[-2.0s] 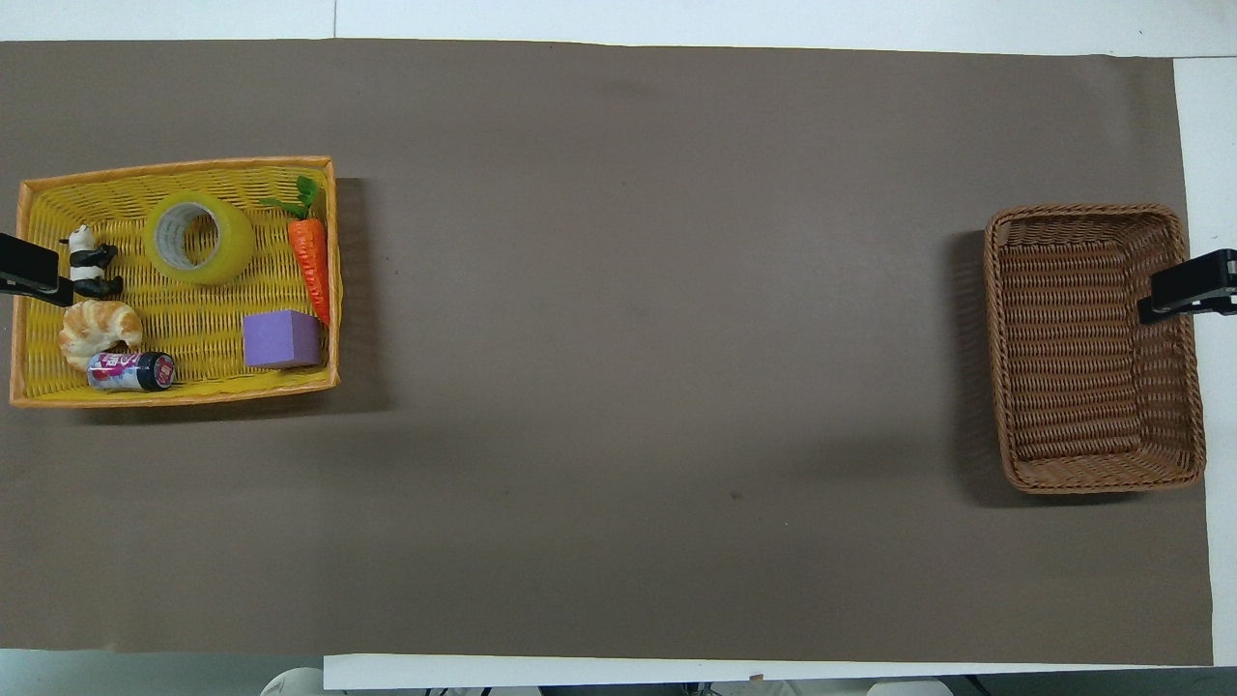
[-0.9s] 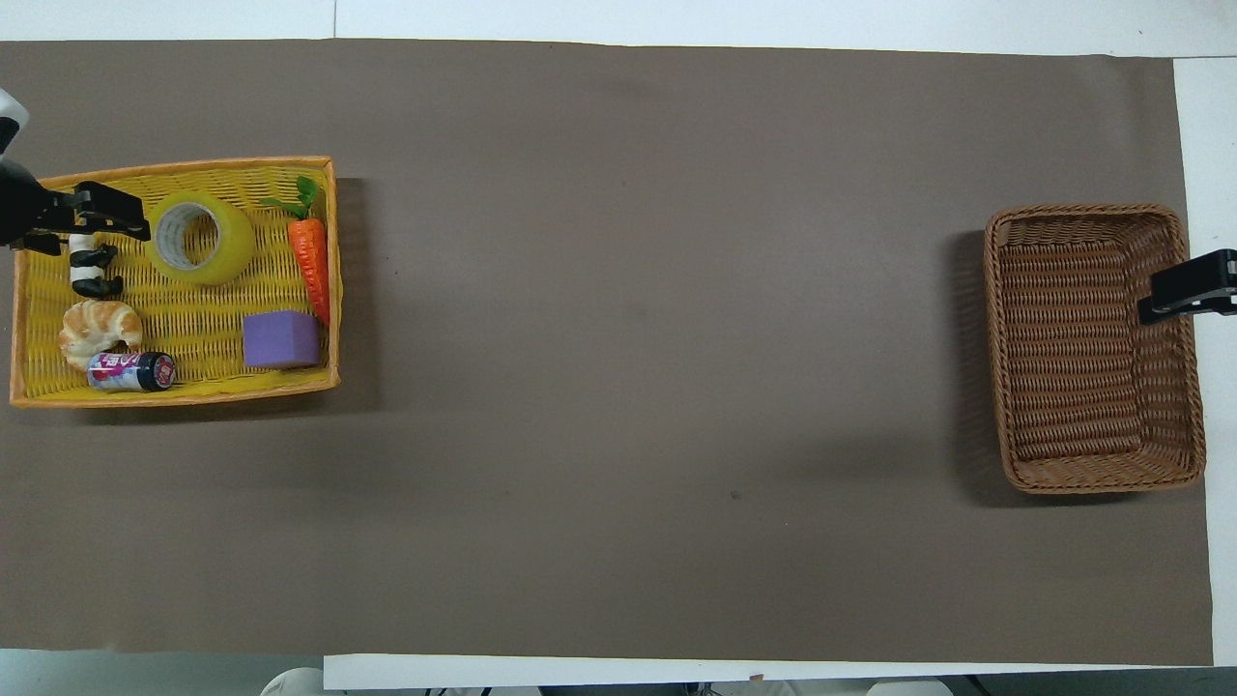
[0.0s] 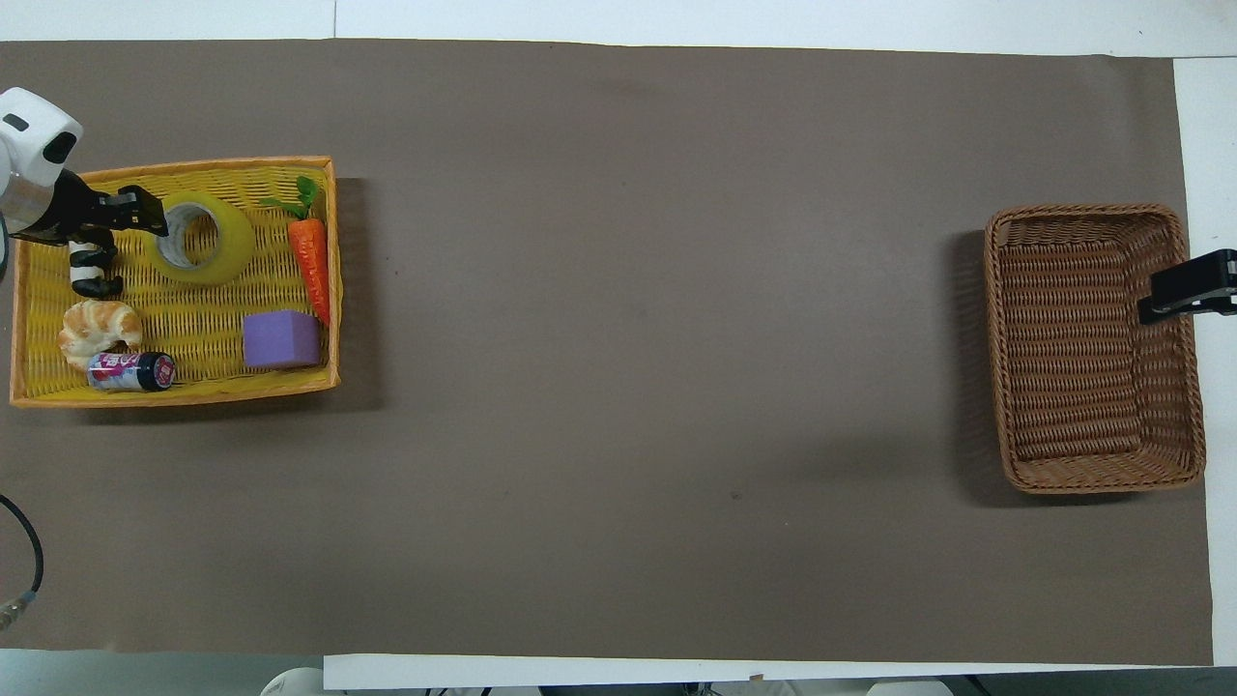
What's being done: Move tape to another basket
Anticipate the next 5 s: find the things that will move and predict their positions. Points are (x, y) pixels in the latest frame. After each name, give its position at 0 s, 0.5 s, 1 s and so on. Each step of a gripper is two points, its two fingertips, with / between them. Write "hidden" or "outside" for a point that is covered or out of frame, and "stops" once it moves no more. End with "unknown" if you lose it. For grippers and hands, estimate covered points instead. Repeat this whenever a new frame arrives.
yellow tape roll: (199, 238) (199, 238) (201, 241) (184, 216) (323, 184) (477, 210) (515, 220) (527, 241) (532, 246) (536, 249) (546, 257)
robot's left gripper: (157, 227)/(106, 238) (189, 248)/(143, 256) (177, 251)/(161, 253) (162, 232)/(145, 234) (305, 206)/(289, 214) (492, 240)/(476, 250) (489, 240)/(473, 249) (505, 265)/(489, 273) (506, 266)/(490, 274) (507, 267)/(491, 276) (523, 277)/(507, 285)
robot's right gripper: outside/(1149, 312) outside/(1149, 312) outside/(1149, 312) outside/(1149, 312) outside/(1149, 312) outside/(1148, 312) (1125, 286)/(1054, 277) (865, 229)/(838, 190) (682, 248)/(646, 206) (631, 265)/(593, 223) (614, 271)/(572, 232)

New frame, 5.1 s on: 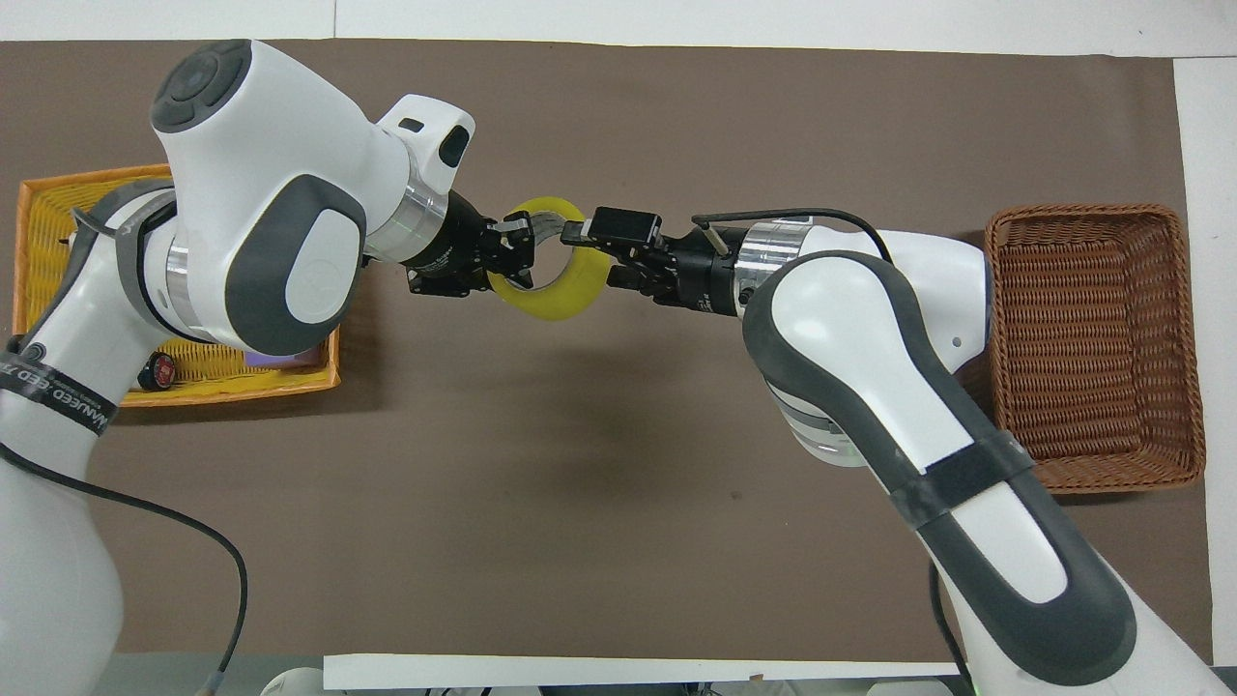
yellow tape roll: (549, 259) (549, 259) (549, 259) (553, 258) (631, 242) (896, 243) (1081, 295) (1083, 321) (1066, 335) (1069, 341) (1073, 342)
robot's left gripper: (523, 277)/(506, 285) (523, 277)/(506, 285) (524, 279)/(507, 287) (527, 267)/(488, 282) (383, 193)/(301, 224) (164, 183)/(75, 202) (129, 183)/(41, 204) (60, 203)/outside (42, 208)/outside (57, 212)/outside (58, 219)/outside
robot's right gripper: (612, 273)/(570, 233) (606, 270)/(569, 236) (593, 264)/(569, 242) (594, 265)/(570, 243) (640, 252)/(615, 233) (934, 220)/(924, 203) (1163, 308)/(1160, 300) (1104, 314)/(1099, 309) (1103, 326)/(1095, 323) (1097, 338)/(1088, 336) (1140, 325)/(1110, 328)

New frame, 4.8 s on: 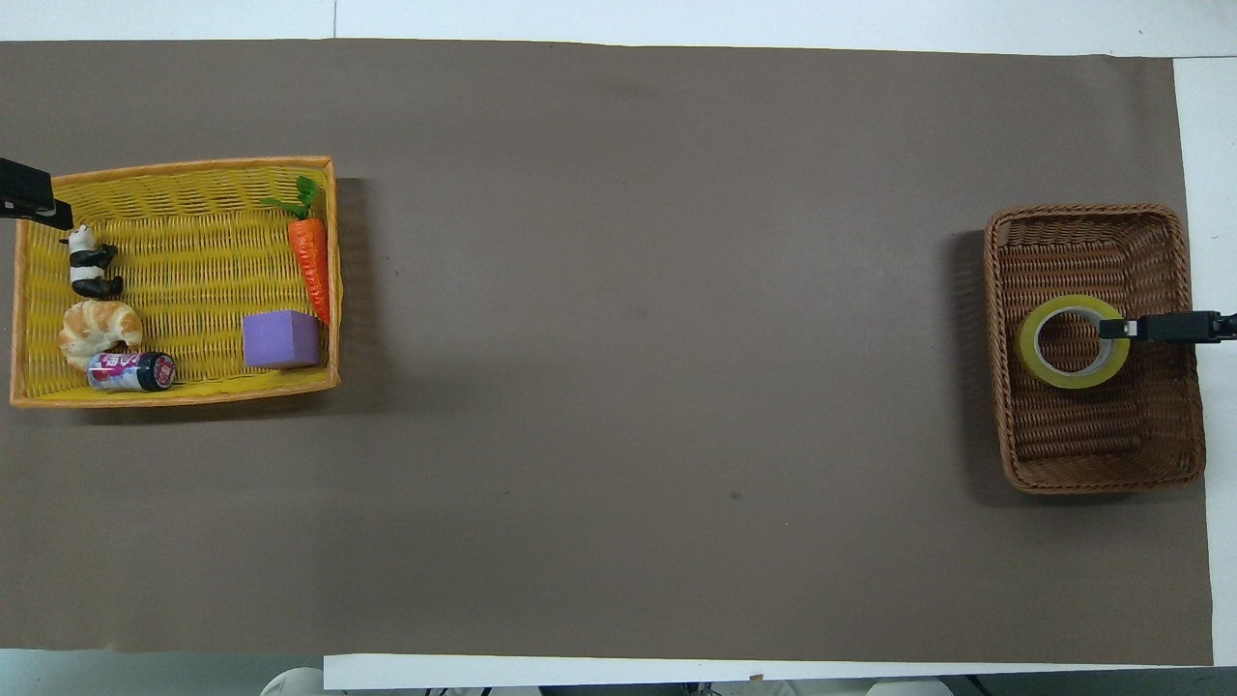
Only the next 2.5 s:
robot's left gripper: (57, 216)/outside (65, 244)/outside (53, 264)/outside (49, 278)/outside (47, 278)/outside unknown
robot's right gripper: (1119, 330)/(1100, 329) (1190, 272)/(1132, 293) outside/(1160, 312) outside/(1227, 317) outside/(1188, 310) unknown

